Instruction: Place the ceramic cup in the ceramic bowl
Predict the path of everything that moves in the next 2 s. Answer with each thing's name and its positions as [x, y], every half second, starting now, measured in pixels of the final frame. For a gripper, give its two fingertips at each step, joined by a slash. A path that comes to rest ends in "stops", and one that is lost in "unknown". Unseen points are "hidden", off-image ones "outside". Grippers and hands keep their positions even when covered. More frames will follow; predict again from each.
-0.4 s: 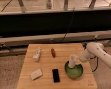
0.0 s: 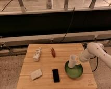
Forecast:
white ceramic cup: [72, 61] [72, 61] [72, 61] [74, 63] [74, 64]
robot's right gripper: [76, 63]/[75, 61] [76, 63]/[75, 61] [77, 64]/[75, 61] [80, 67]/[74, 58] [81, 70]/[74, 59]

